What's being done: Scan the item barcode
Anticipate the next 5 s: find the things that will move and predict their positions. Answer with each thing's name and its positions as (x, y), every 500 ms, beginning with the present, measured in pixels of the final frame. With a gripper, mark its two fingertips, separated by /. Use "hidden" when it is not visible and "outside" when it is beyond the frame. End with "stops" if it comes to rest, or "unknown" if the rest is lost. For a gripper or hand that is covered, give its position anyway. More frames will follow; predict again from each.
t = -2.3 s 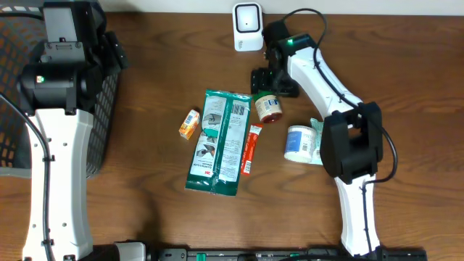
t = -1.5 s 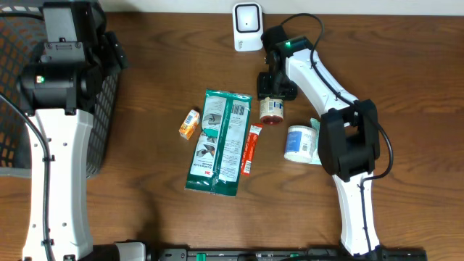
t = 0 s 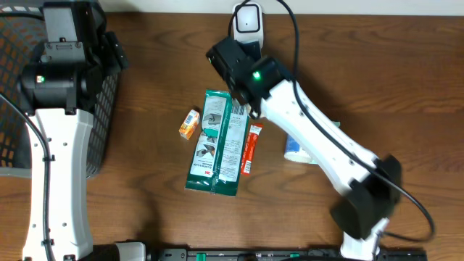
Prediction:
robot's right gripper: (246, 87)/(268, 83) (258, 86)/(282, 85) (255, 92)/(275, 92) (253, 97)/(278, 95) (255, 99)/(279, 94) (281, 68)/(314, 66) (259, 95)/(293, 93) (248, 107)/(280, 103) (252, 114)/(277, 111) stops

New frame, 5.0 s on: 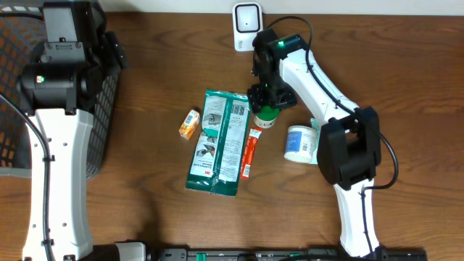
small jar with green lid: (267, 112) (268, 107) (268, 107) (268, 106) (268, 106) (268, 105) (268, 99) (274, 57) hidden hidden hidden
robot's right gripper: (255, 114)/(278, 110) (258, 112)/(278, 104) (251, 108)/(279, 89) (253, 98)/(287, 94) (255, 106)/(283, 106) (256, 106)/(279, 107) (259, 97)/(278, 97) (267, 59)/(291, 57) (259, 1)/outside outside outside

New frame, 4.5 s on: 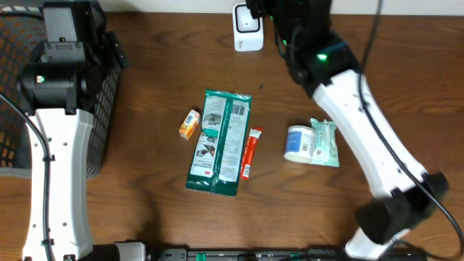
small jar with green lid: hidden hidden hidden (251, 9) (251, 9) (251, 9) hidden (386, 92) (417, 142) (423, 155) (423, 155)
robot's right gripper: outside outside (250, 5)/(269, 5) (244, 0)/(262, 1) (241, 9)/(258, 11) (241, 8)/(259, 7) (275, 6)/(299, 3) (381, 87)/(404, 93) (413, 138)/(429, 153) (409, 138)/(433, 164) (423, 127)/(450, 155)

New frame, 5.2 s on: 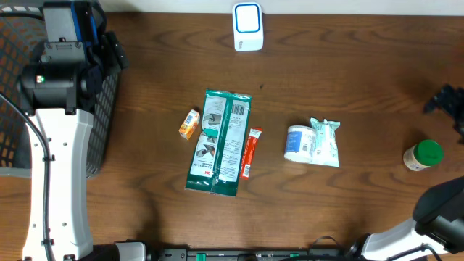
white tub with blue label: (300, 144) (300, 144) (300, 144) (298, 144) (296, 144) (295, 144) (290, 138) (277, 106) (273, 87) (272, 84) (274, 95)
robot's right gripper: (425, 111)/(456, 139) (318, 86)/(354, 95) (282, 123)/(317, 126) (284, 132)/(317, 137) (283, 131)/(312, 137) (284, 131)/(309, 137) (281, 129)/(305, 134) (281, 109)/(303, 110) (269, 103)/(299, 101) (267, 87)/(302, 91) (267, 85)/(300, 91)

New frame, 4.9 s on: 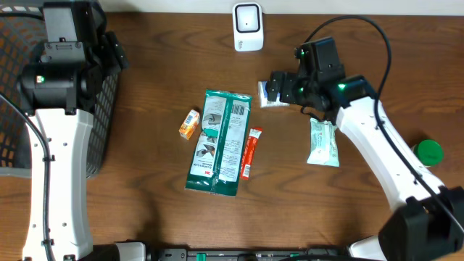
white tub with blue label: (274, 94) (276, 105) (276, 114) (276, 115) (277, 116) (278, 119) stops
robot's right gripper: (268, 86)/(301, 92) (270, 72)/(301, 79) (270, 86)/(302, 92) (260, 105)/(293, 102) (262, 111)/(294, 107) (262, 117)/(294, 112) (263, 119)/(296, 115) (260, 124)/(292, 121) (261, 125)/(292, 123) (261, 124)/(292, 123) (264, 127)/(291, 126)

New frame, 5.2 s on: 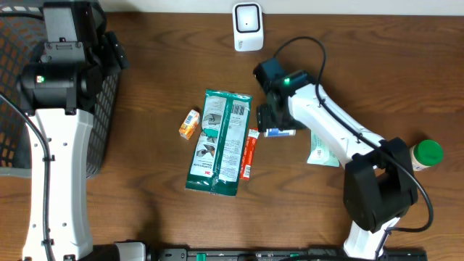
white tub with blue label: (280, 123) (275, 100) (279, 80) (265, 27) (250, 13) (249, 13) (249, 18) (249, 19) (249, 20) (278, 23) (307, 27)
robot's right gripper: (266, 126)/(293, 125) (263, 104)/(292, 104) (268, 83)/(295, 87) (252, 30)/(280, 35) (241, 9)/(269, 14) (237, 9)/(264, 13) (238, 21)/(264, 22) (238, 20)/(264, 19) (238, 25)/(263, 24) (238, 25)/(263, 24) (284, 31)/(318, 26)

